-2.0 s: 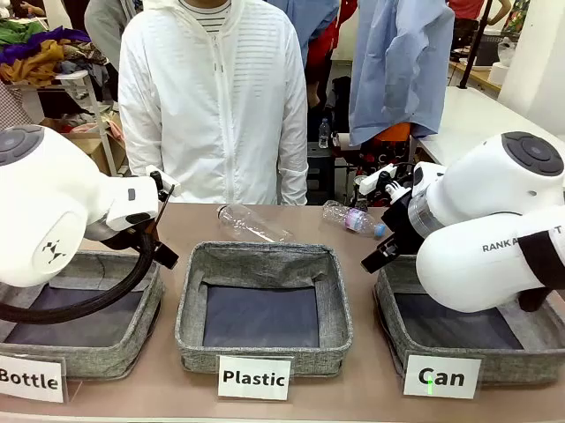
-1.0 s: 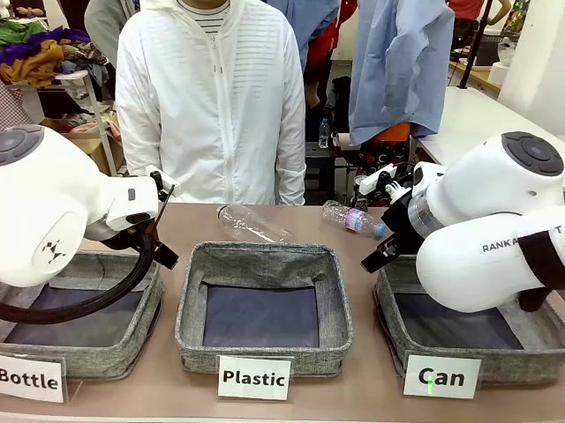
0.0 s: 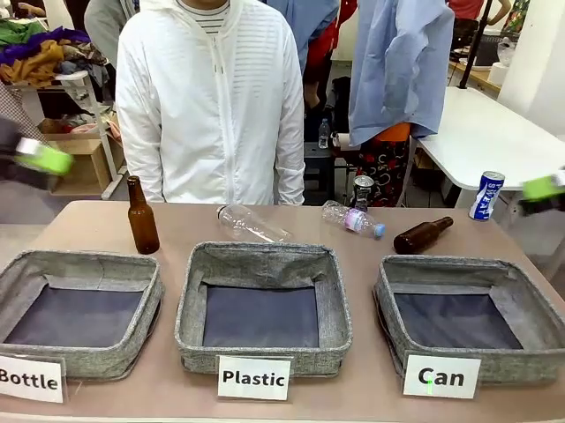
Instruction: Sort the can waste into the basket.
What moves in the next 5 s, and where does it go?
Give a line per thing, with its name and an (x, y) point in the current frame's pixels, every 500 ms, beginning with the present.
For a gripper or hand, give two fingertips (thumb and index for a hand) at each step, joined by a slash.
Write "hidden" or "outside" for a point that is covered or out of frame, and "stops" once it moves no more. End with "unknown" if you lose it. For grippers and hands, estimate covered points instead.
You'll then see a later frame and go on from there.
brown glass bottle: (421, 236) (421, 236) (421, 236) (421, 236) (421, 236) (421, 236) (397, 199) (298, 170) (232, 158) (212, 152) (179, 152)
hand on the left: outside outside outside outside outside outside outside (191, 131)/(182, 146) (195, 140)/(192, 157) (200, 144)/(202, 165) (175, 147)/(169, 168)
hand on the right: outside (276, 201)/(282, 208) (293, 169)/(299, 177) (356, 182)/(365, 188) (407, 220)/(429, 234) (412, 226)/(433, 247) (383, 188)/(406, 207) (289, 165)/(295, 178) (224, 153)/(225, 167) (200, 143)/(205, 156) (210, 150)/(216, 157)
robot's left gripper: (54, 164)/(44, 183) outside (13, 174)/(35, 218) outside/(4, 223) outside/(9, 224) stops
robot's right gripper: (526, 209)/(534, 186) outside outside outside (527, 207)/(526, 174) outside outside outside (498, 179)/(478, 166) (418, 181)/(391, 186) (411, 186)/(385, 193)

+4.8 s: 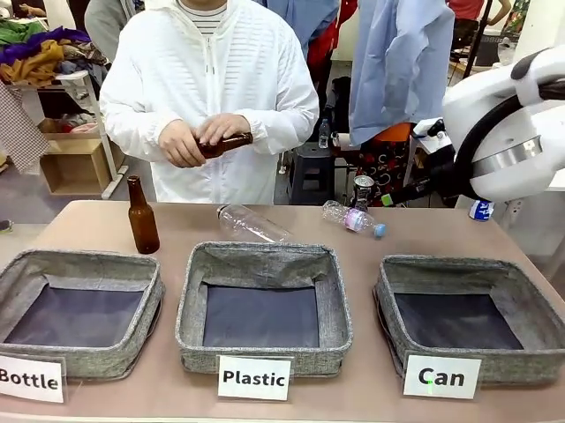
brown glass bottle: (212, 147) (129, 160) (51, 197) (37, 253) (36, 289) (40, 304) (48, 305) (55, 305) (62, 307) (76, 310) (85, 312)
dented black can: (361, 197) (361, 197) (361, 197) (361, 197) (361, 197) (361, 197) (361, 197) (365, 191) (383, 177) (453, 211) (502, 248)
hand on the left: (200, 137)/(204, 161) (139, 160)/(116, 178) (79, 203)/(33, 216) (60, 248)/(13, 256) (50, 275)/(5, 276) (49, 221)/(20, 226) (116, 141)/(106, 153) outside outside outside outside
hand on the right: (196, 135)/(202, 143) (231, 173)/(237, 179) (266, 206)/(273, 211) outside outside outside outside outside outside outside outside
robot's left gripper: outside/(7, 224) outside outside outside outside outside outside outside (27, 263)/(30, 309) stops
robot's right gripper: (408, 195)/(383, 202) (410, 184)/(385, 190) (403, 183)/(385, 191) (386, 187)/(372, 196) (375, 195)/(363, 204) (364, 193)/(352, 202) (353, 191)/(345, 195) (352, 190)/(347, 193) (361, 165)/(360, 166) (416, 203)/(416, 204) (495, 269)/(496, 271)

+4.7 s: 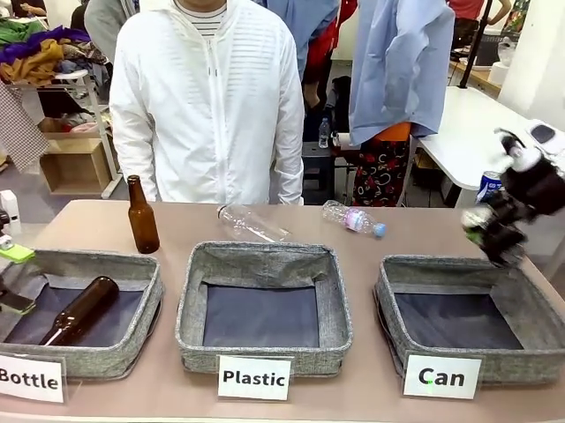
brown glass bottle: (142, 219) (142, 219) (142, 219) (142, 219) (142, 219) (140, 207) (123, 176) (80, 186) (32, 260) (35, 279) (38, 299)
dented black can: (493, 237) (509, 255) (515, 270) (486, 295) (468, 310) stops
hand on the left: outside (150, 157)/(147, 165) (152, 172)/(127, 188) (159, 202)/(124, 214) (161, 220)/(134, 222) (156, 206)/(133, 210) (142, 176)/(114, 177) (104, 189)/(67, 189) (57, 258)/(8, 261) (49, 245)/(6, 253) (40, 233)/(3, 245)
robot's left gripper: (26, 262)/(29, 308) (26, 262)/(29, 308) (26, 262)/(29, 308) (26, 262)/(29, 308) (26, 262)/(29, 308) (26, 262)/(29, 308) (26, 262)/(29, 308) outside outside outside outside
robot's right gripper: (455, 240)/(455, 241) (491, 273)/(492, 275) (485, 274)/(492, 285) (488, 268)/(508, 296) (467, 247)/(487, 275) (445, 208)/(472, 204) (451, 192)/(476, 171) (448, 199)/(474, 181) (450, 198)/(475, 181) (450, 199)/(476, 181) (550, 162)/(561, 149)

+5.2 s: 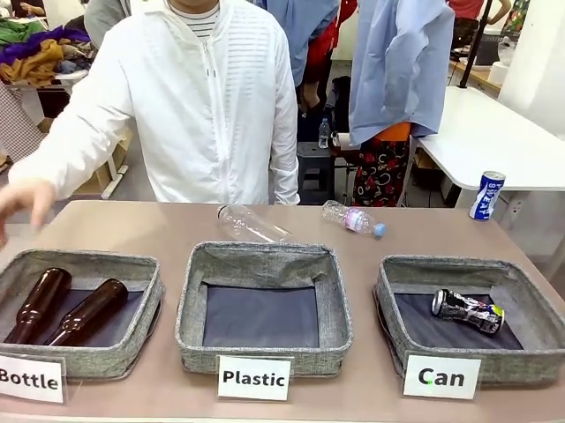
blue Pocari Sweat can: (486, 196) (486, 196) (486, 196) (486, 196) (486, 196) (486, 196) (486, 196) (486, 196) (486, 196) (518, 177) (544, 174)
small plastic bottle with pink label and blue cap: (353, 219) (353, 219) (353, 219) (353, 219) (353, 219) (353, 219) (353, 219) (353, 219) (352, 219) (346, 209) (336, 212)
hand on the left: (36, 228)/(2, 241) (135, 132)/(136, 137) (174, 193)/(167, 202) outside outside outside outside outside outside outside outside
hand on the right: outside outside outside outside outside (314, 199)/(322, 197) (328, 202)/(367, 198) (338, 227)/(373, 216) (338, 227)/(373, 217) (327, 217)/(369, 206) (313, 219)/(361, 210)
robot's left gripper: outside outside (41, 242)/(43, 285) (55, 241)/(53, 284) stops
robot's right gripper: outside outside outside (553, 181)/(537, 192) (538, 188)/(518, 200) (514, 187)/(494, 199) (500, 194)/(482, 203) (486, 194)/(472, 199) (478, 192)/(475, 192) (501, 156)/(494, 160) (533, 163)/(532, 171)

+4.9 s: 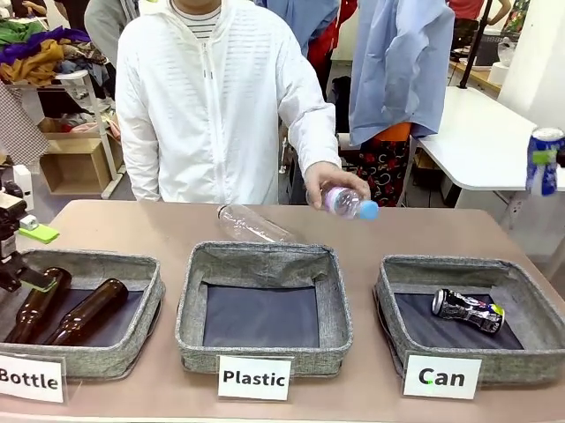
dented black can: (468, 311) (468, 311) (464, 315) (461, 320) (459, 323) stops
blue Pocari Sweat can: (545, 161) (541, 223) (510, 281) (486, 293) (466, 302) stops
small plastic bottle with pink label and blue cap: (341, 200) (319, 261) (313, 286) (265, 305) (226, 320) stops
hand on the left: outside outside outside outside outside outside outside outside (222, 170)/(224, 178) (248, 195)/(244, 211) (269, 210)/(258, 236)
hand on the right: (318, 208)/(366, 197) (295, 265)/(337, 263) (289, 281)/(334, 279) (307, 228)/(338, 227) (322, 190)/(339, 190) (320, 204)/(329, 204) outside outside outside outside outside
robot's right gripper: (531, 152)/(527, 159) (524, 211)/(527, 224) (523, 225)/(528, 246) (527, 221)/(535, 250) (500, 218)/(508, 222) (480, 201)/(487, 166) stops

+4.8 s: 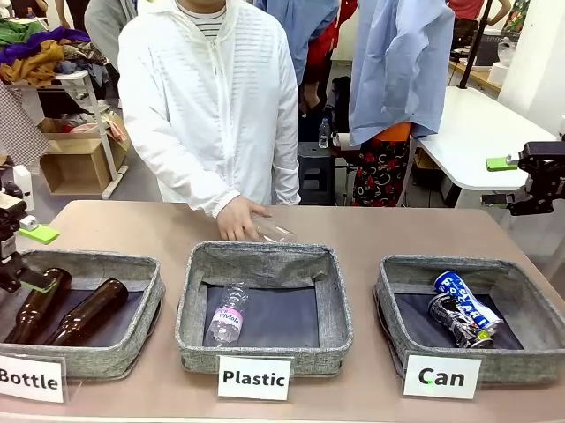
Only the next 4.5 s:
large clear plastic bottle: (254, 227) (258, 220) (266, 201) (283, 223) (295, 280) (285, 312) stops
hand on the left: (270, 214)/(258, 239) (268, 204)/(258, 231) (267, 182)/(263, 208) (284, 198)/(275, 226) (306, 253)/(283, 287) (298, 252)/(266, 287) (248, 216)/(232, 240) (198, 181)/(198, 194) outside outside

